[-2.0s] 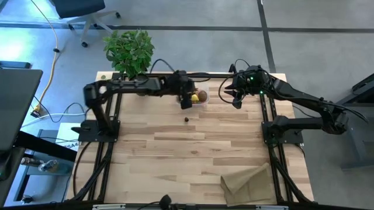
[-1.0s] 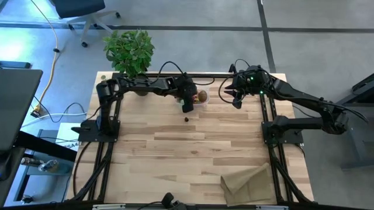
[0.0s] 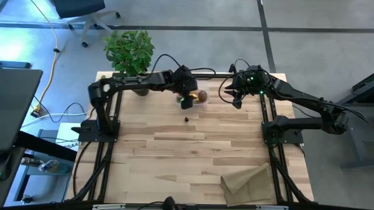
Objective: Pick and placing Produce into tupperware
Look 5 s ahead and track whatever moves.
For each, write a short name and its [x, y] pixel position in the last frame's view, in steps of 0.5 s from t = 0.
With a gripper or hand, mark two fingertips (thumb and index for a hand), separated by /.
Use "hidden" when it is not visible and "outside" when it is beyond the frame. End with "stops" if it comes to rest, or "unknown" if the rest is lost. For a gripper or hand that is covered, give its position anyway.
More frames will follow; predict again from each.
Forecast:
robot's left gripper: [196, 90]/[197, 98] [187, 108]/[186, 116] [185, 112]/[186, 120] [187, 115]/[188, 122] [188, 116]/[189, 123] [188, 116]/[189, 124] [188, 117]/[189, 124] [188, 118]/[189, 123] stops

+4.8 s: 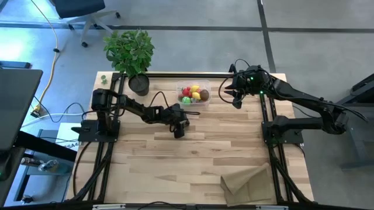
small dark berry: [186, 120] [187, 121] [187, 121] [187, 121] hidden hidden hidden hidden hidden hidden [195, 103]
robot's left gripper: [188, 120]/[189, 125] [188, 120]/[189, 126] [188, 120]/[189, 125] [188, 121]/[189, 125] [193, 117]/[194, 121] [198, 92]/[199, 97] [195, 95]/[196, 99] [195, 94]/[196, 100] [193, 96]/[193, 102] [191, 99]/[192, 106] [192, 101]/[192, 107]

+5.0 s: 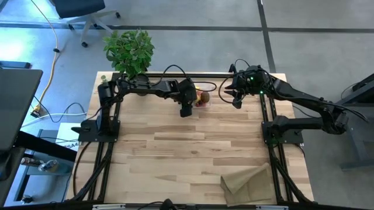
robot's left gripper: [192, 101]/[192, 107] [192, 101]/[193, 108] [194, 97]/[195, 104] [195, 98]/[195, 103] [196, 93]/[196, 94] [176, 78]/[176, 79] [150, 86]/[150, 86] [136, 87]/[136, 87] [136, 89]/[136, 89] [130, 90]/[130, 90] [137, 93]/[137, 93]

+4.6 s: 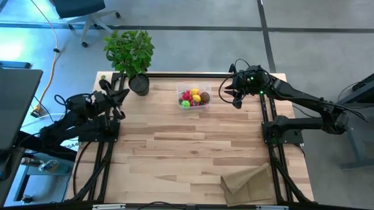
robot's left gripper: [130, 90]/[130, 90] [139, 95]/[139, 95] [145, 102]/[145, 102] stops
robot's right gripper: [224, 92]/[225, 89] [224, 92]/[225, 89] [224, 92]/[225, 89] [223, 89]/[224, 86] [222, 86]/[223, 83] [218, 69]/[219, 67] [254, 47]/[254, 46] [273, 62]/[273, 62] [273, 75]/[273, 75] [268, 81]/[268, 81] [255, 86]/[255, 86]

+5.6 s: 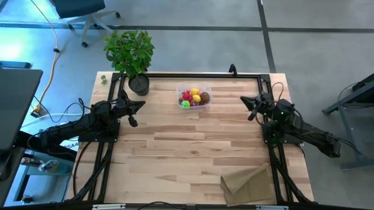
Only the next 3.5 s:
human hand: outside outside outside outside outside outside [0, 189]/[3, 183] [0, 174]/[2, 166]

